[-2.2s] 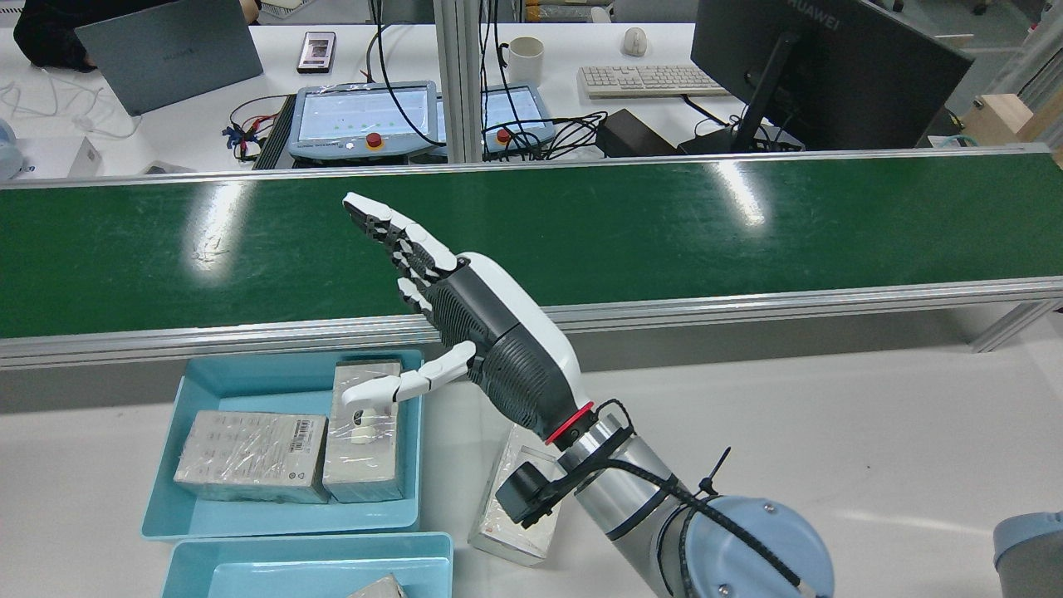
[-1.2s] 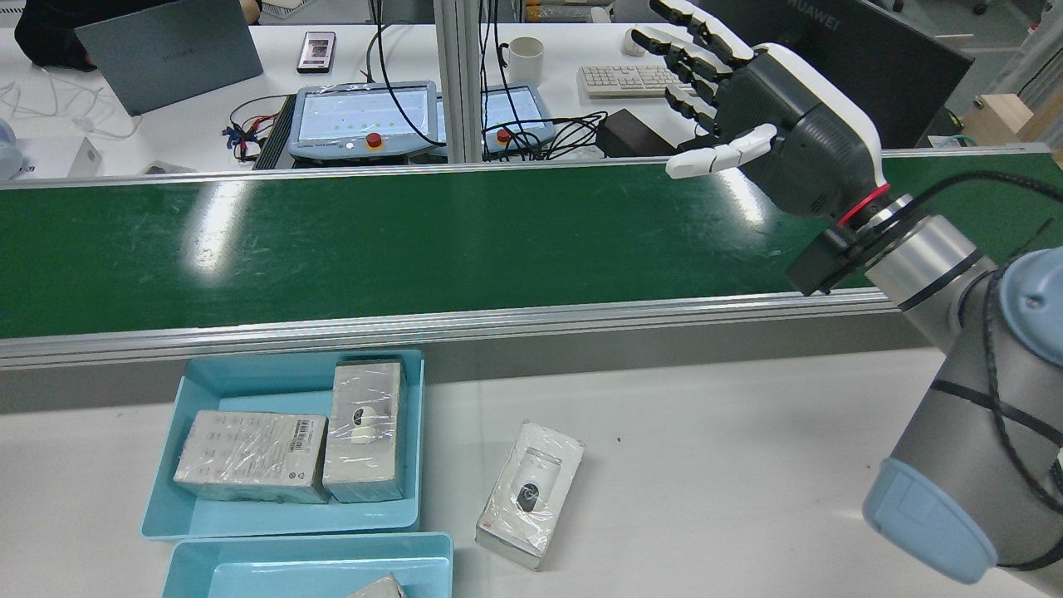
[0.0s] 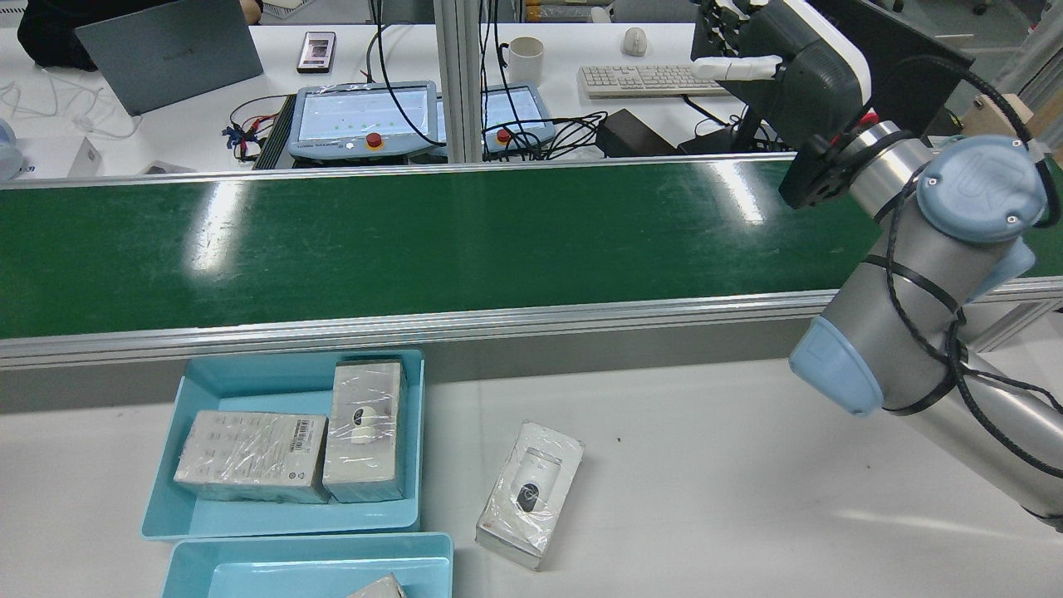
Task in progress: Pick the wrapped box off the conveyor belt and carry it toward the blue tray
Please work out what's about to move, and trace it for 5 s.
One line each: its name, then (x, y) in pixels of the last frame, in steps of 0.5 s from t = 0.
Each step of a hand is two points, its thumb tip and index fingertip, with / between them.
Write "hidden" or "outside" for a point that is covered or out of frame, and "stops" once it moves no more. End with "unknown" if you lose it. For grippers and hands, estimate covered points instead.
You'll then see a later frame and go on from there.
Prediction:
plastic-wrapped white box: hidden hidden (2, 226) (12, 229) (19, 224) (27, 215) (38, 203) (51, 197) (64, 194) (87, 192) (120, 189)
five-fingered robot hand: (694, 68)/(688, 0) (689, 81)/(679, 0) (698, 98)/(694, 0) (699, 96)/(696, 0) (701, 97)/(698, 0) (706, 96)/(703, 0) (723, 104)/(719, 3) (741, 120)/(735, 6) (740, 114)/(734, 1) (735, 102)/(734, 1) (733, 114)/(732, 7)

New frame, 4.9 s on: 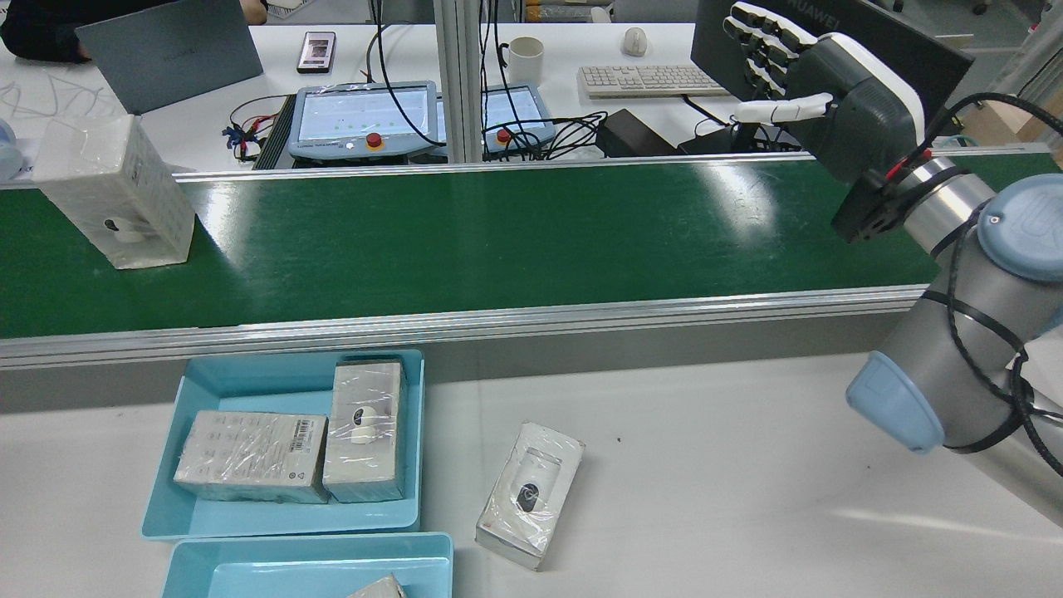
plastic-wrapped white box: (115, 189) (142, 189) (169, 188) (193, 187) (218, 186) (244, 185) (266, 184) (294, 184) (324, 182) (357, 181) (387, 179)
five-fingered robot hand: (734, 113)/(733, 5) (731, 120)/(730, 15) (728, 128)/(728, 25) (722, 136)/(721, 34) (713, 143)/(711, 48) (703, 151)/(698, 58) (698, 156)/(693, 63) (691, 161)/(687, 70) (686, 163)/(683, 75) (684, 163)/(681, 75) (676, 156)/(674, 68)

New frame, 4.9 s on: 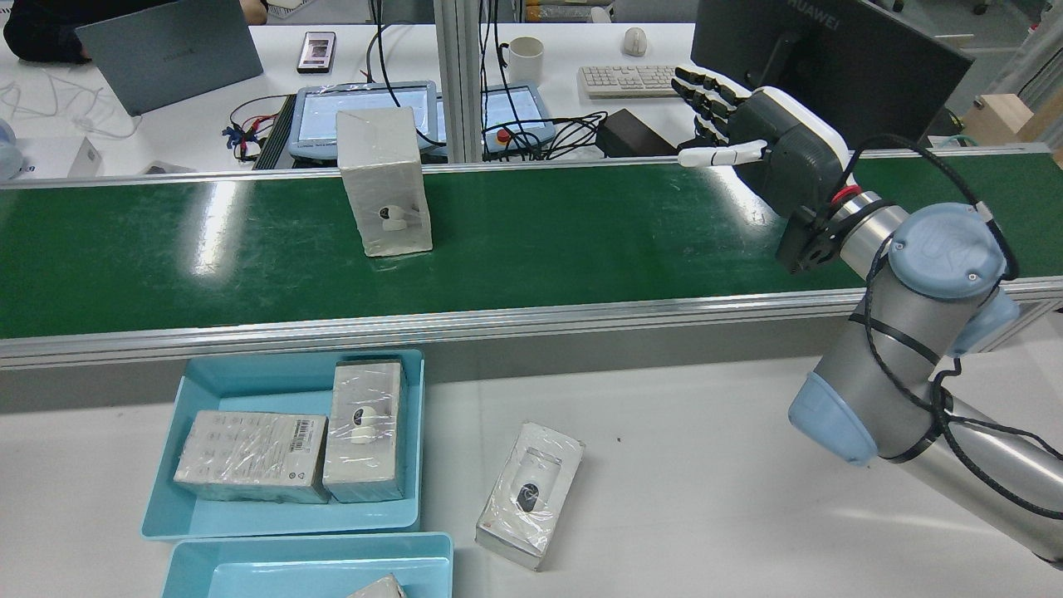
plastic-wrapped white box: (384, 179) (402, 179) (433, 178) (452, 178) (477, 176) (518, 174) (536, 174) (567, 173) (589, 173) (603, 173) (610, 174)
five-fingered robot hand: (678, 158)/(676, 70) (668, 148)/(666, 60) (646, 154)/(649, 70) (640, 159)/(643, 73) (635, 168)/(638, 83) (628, 176)/(631, 90) (625, 178)/(629, 92) (621, 183)/(626, 96) (615, 184)/(624, 95) (610, 183)/(621, 98) (607, 180)/(620, 103)

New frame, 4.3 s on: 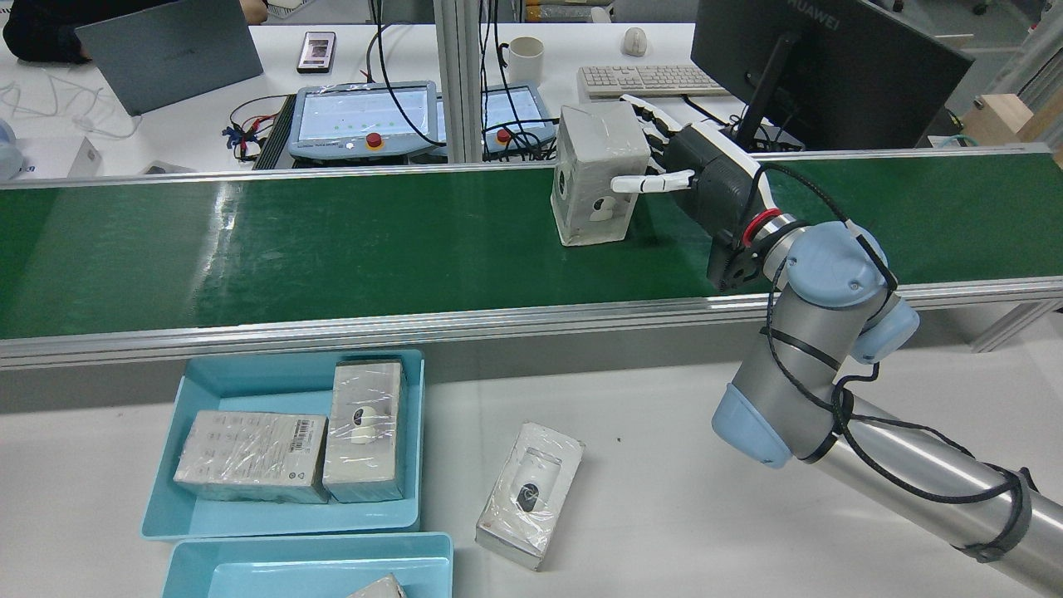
plastic-wrapped white box: (600, 173) (607, 173) (615, 174) (623, 174) (591, 129) (466, 171) (390, 257) (360, 317) (336, 368) (321, 395) (318, 387)
five-fingered robot hand: (611, 184)/(621, 96) (608, 181)/(620, 101) (606, 178)/(619, 105) (603, 174)/(618, 110) (577, 116)/(582, 52) (449, 162)/(454, 82) (363, 269)/(377, 167) (327, 339)/(349, 231) (300, 397)/(328, 288) (282, 435)/(309, 316) (278, 444)/(294, 299)

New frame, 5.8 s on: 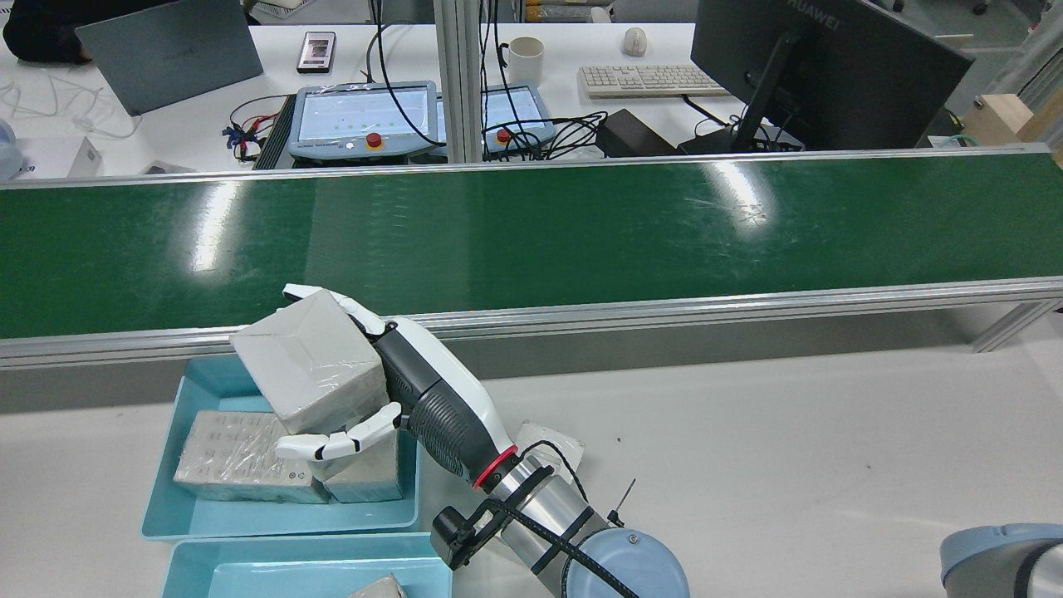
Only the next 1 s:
plastic-wrapped white box: (316, 382) (314, 377) (340, 512)
five-fingered robot hand: (276, 447)/(284, 289) (274, 445)/(281, 282) (306, 472)/(304, 248)

